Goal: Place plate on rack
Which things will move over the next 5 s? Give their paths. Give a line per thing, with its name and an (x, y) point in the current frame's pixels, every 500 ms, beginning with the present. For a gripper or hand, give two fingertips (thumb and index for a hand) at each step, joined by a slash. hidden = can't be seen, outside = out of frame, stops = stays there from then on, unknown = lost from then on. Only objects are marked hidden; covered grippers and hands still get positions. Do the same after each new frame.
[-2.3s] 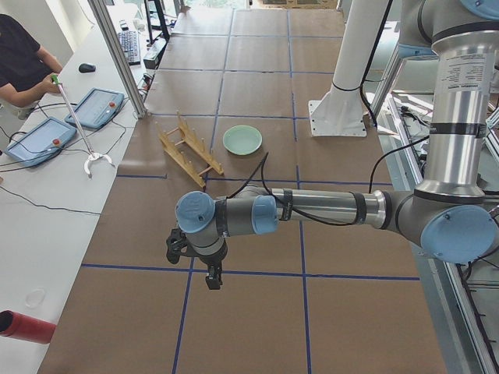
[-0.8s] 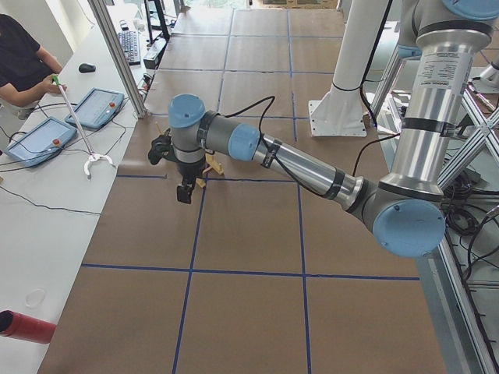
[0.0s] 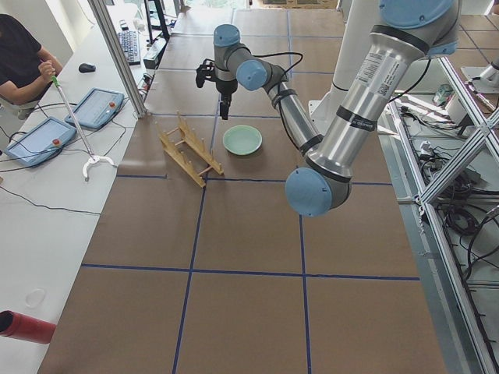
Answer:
light green plate: (242, 139) (242, 139) (242, 139) (242, 139) (242, 139) (243, 138) (243, 136) (244, 133) (234, 114) (223, 93) (211, 76)
human hand on the left: (51, 65)/(55, 72) (73, 68)/(79, 69) (87, 69)/(94, 67) (84, 67)/(90, 64) (81, 64)/(86, 61) (79, 62)/(83, 60) (77, 60)/(81, 61) (75, 58)/(79, 62) (76, 59)/(80, 61) stops
robot's left gripper: (224, 120)/(228, 103) (239, 114)/(242, 100) (243, 117)/(246, 106) (246, 128)/(250, 117) (246, 133)/(250, 122) (247, 134)/(249, 126) (247, 131)/(248, 129) (247, 121)/(247, 120) (237, 98)/(237, 98) (225, 72)/(225, 72) (213, 53)/(213, 52)

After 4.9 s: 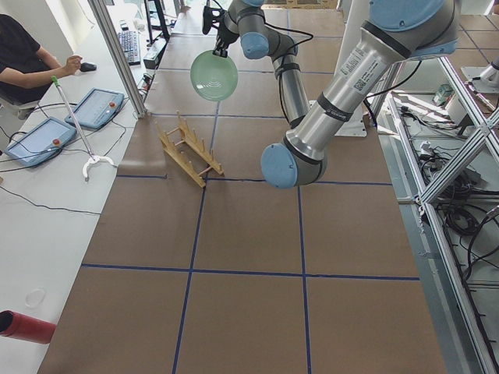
light green plate: (214, 76) (198, 77) (182, 78) (171, 85) (165, 99) (165, 106) (167, 111) (168, 116) (169, 120) stops
human hand on the left: (78, 60)/(82, 59) (82, 64)/(87, 63) (86, 67)/(93, 66) stops
robot's left gripper: (215, 55)/(215, 54) (201, 46)/(201, 45) (180, 49)/(180, 48) (164, 68)/(164, 67) (160, 81)/(160, 80) (161, 88)/(161, 87) (163, 93)/(162, 93) (165, 103)/(165, 102) (167, 107)/(165, 101) (172, 113)/(164, 94) (172, 111)/(167, 90)

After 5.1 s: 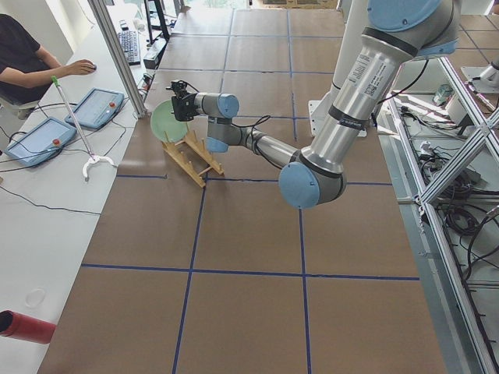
human hand on the left: (88, 69)/(96, 68) (88, 69)/(96, 68) (68, 62)/(74, 62) (44, 53)/(50, 54) (51, 73)/(57, 80) (56, 77)/(62, 86) stops
human hand on the right: outside outside outside (37, 50)/(31, 55) (53, 69)/(55, 74) (57, 74)/(61, 79) stops
robot's left gripper: (173, 112)/(168, 90) (174, 129)/(178, 107) (169, 148)/(178, 130) (165, 167)/(174, 151) (159, 194)/(172, 176) (164, 236)/(180, 216) (197, 277)/(210, 251) (214, 290)/(224, 262) (218, 286)/(227, 257) (220, 284)/(226, 254) (220, 283)/(224, 254)

